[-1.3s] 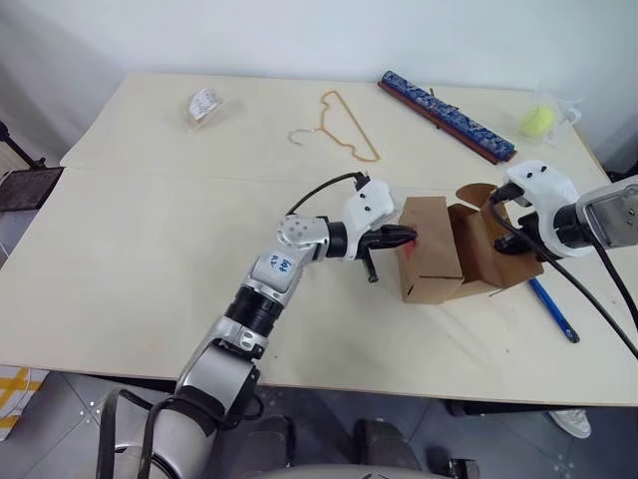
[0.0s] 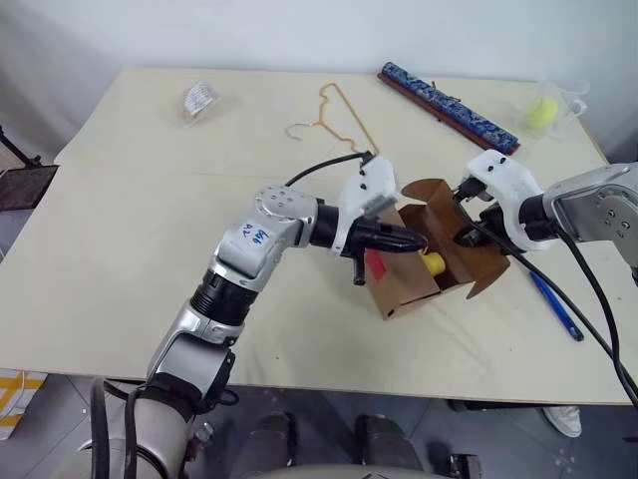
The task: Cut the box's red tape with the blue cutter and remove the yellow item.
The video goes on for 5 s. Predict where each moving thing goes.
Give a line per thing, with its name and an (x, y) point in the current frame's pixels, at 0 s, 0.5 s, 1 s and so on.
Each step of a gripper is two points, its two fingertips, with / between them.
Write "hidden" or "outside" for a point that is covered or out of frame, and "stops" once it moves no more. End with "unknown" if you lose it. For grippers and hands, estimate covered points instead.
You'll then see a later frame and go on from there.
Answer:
brown cardboard box with red tape: (434, 249) (428, 252) (421, 256) (414, 259) (450, 241) (452, 243) (446, 249) (445, 253) (449, 254) (453, 251) (457, 247)
yellow soft toy: (424, 259) (407, 262) (385, 268) (364, 273) (399, 272) (407, 277) (409, 285) (412, 291) (409, 295) (403, 299) (396, 300)
left gripper: (426, 239)/(427, 244) (397, 255)/(399, 260) (367, 261)/(369, 266) (337, 267)/(339, 272) (280, 256)/(292, 287) (235, 265)/(254, 301) (291, 239)/(309, 283) (377, 228)/(392, 272) (402, 247)/(413, 278) (401, 267)/(408, 283) (396, 280)/(399, 285)
right gripper: (458, 235)/(455, 239) (459, 239)/(456, 244) (461, 244)/(457, 250) (463, 249)/(459, 255) (518, 188)/(475, 223) (515, 185)/(472, 219) (497, 189)/(456, 222) (492, 192)/(448, 227) (502, 194)/(460, 224) (519, 192)/(481, 214) (542, 179)/(508, 199)

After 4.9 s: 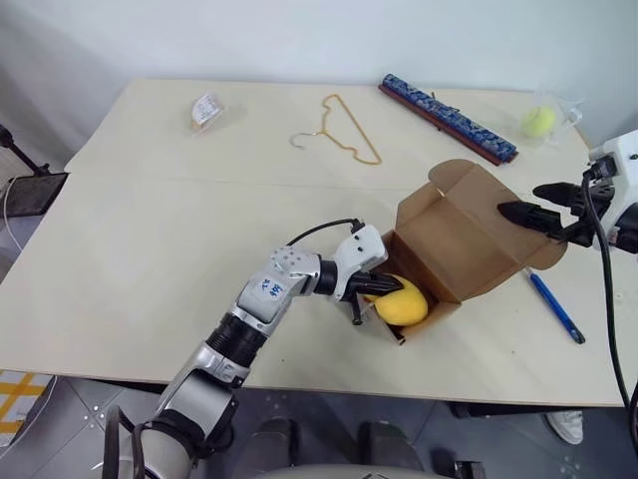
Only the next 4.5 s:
brown cardboard box with red tape: (457, 249) (455, 242) (444, 255) (452, 256) (457, 256) (456, 255) stops
yellow soft toy: (398, 301) (393, 297) (398, 295) (405, 295) (414, 293) (398, 250) (350, 143) (216, 250) (218, 267) (215, 282)
left gripper: (400, 282)/(404, 287) (357, 268)/(361, 281) (266, 245)/(274, 289) (347, 243)/(353, 291) (399, 269)/(409, 301) (384, 235)/(390, 256) (327, 148)/(337, 156) (197, 249)/(214, 258) (147, 270)/(174, 293) (92, 294)/(128, 326)
right gripper: (532, 191)/(497, 207) (556, 164)/(531, 201) (505, 239)/(504, 303) (537, 260)/(534, 327) (535, 280)/(524, 342) (521, 275)/(506, 334) (491, 256)/(476, 317) (432, 247)/(424, 305) (467, 249)/(454, 302) (499, 255)/(482, 306)

